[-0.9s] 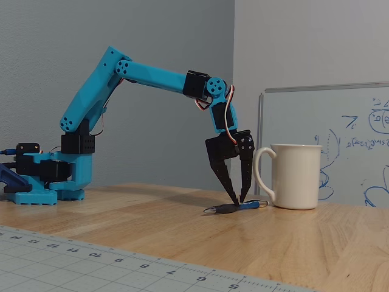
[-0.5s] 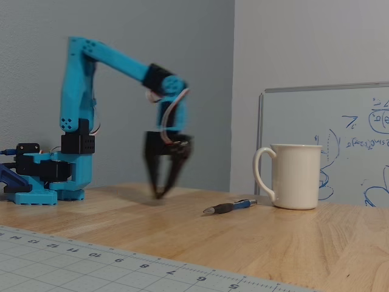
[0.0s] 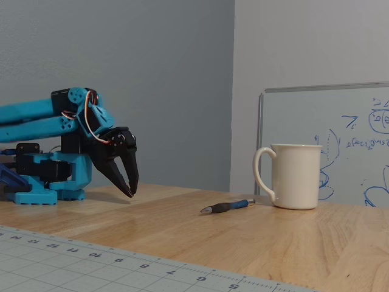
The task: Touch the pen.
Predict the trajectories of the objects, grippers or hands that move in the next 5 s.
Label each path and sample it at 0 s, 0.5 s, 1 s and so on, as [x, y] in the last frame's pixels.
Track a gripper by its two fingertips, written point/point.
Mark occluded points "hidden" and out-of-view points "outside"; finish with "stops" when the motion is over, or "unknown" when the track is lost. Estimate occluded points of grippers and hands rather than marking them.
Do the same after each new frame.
blue and black pen: [229, 206] [229, 206] [229, 206] [229, 206] [230, 206] [231, 207] [234, 207] [238, 208] [243, 209] stops
gripper: [133, 197]/[133, 197] [134, 197]/[134, 197] [148, 178]/[148, 178] [190, 162]/[190, 162] [229, 183]/[229, 182] [226, 200]/[226, 200] [222, 208]/[222, 208] [227, 204]/[227, 204] [230, 201]/[230, 201] stops

